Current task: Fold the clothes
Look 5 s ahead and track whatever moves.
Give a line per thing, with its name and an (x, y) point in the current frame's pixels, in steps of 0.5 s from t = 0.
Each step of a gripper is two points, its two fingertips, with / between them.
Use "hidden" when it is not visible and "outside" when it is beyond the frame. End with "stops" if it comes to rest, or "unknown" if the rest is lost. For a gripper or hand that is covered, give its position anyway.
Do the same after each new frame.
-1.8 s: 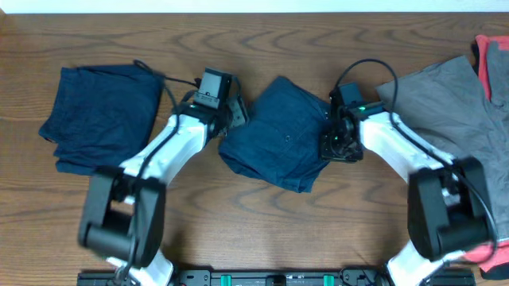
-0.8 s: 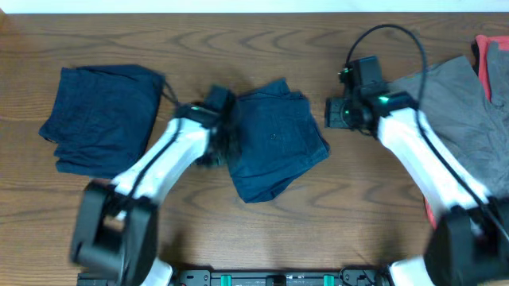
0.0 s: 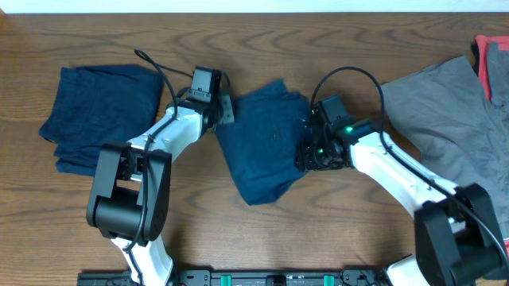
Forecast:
folded navy shorts: (268, 140) (272, 153) (275, 162) (276, 162) (277, 164) (207, 132) (109, 89) (109, 111) (105, 113) stops
robot's left gripper: (218, 115)/(228, 113) (227, 180)/(228, 180) (208, 134)/(242, 127) (227, 134)/(258, 130) (263, 143)/(264, 144) (191, 79)/(192, 79) (89, 85)/(91, 84) (70, 123)/(84, 107) (51, 144)/(69, 111) (103, 101)/(134, 78) (164, 179)/(202, 168)
robot's right gripper: (296, 162)/(316, 161) (294, 124)/(317, 121) (296, 138)/(325, 132) (297, 139)/(325, 134) (298, 141)/(325, 135) (313, 133)/(343, 130) (319, 135)/(349, 132) (319, 138)/(351, 135) (317, 138)/(353, 135) (305, 133)/(340, 129) (311, 171)/(346, 169)

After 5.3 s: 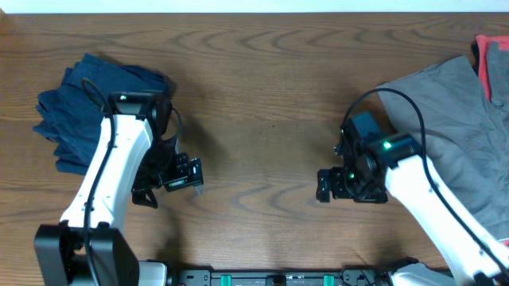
robot's left gripper: (159, 207)/(200, 195) (142, 189)/(185, 182) (116, 199)/(164, 192) (117, 202)/(164, 194) stops
robot's right gripper: (318, 196)/(357, 197) (320, 179)/(362, 174) (343, 169)/(388, 171) (338, 173)/(382, 173) (357, 175)/(401, 181) (391, 178)/(432, 194) (388, 161)/(432, 169) (365, 161)/(410, 156) stops

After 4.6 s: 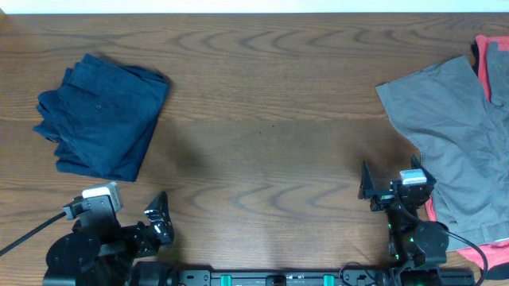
robot's left gripper: (117, 202)/(164, 194) (111, 207)/(159, 199) (120, 189)/(166, 184) (132, 164)/(175, 161) (136, 162)/(179, 161) stops

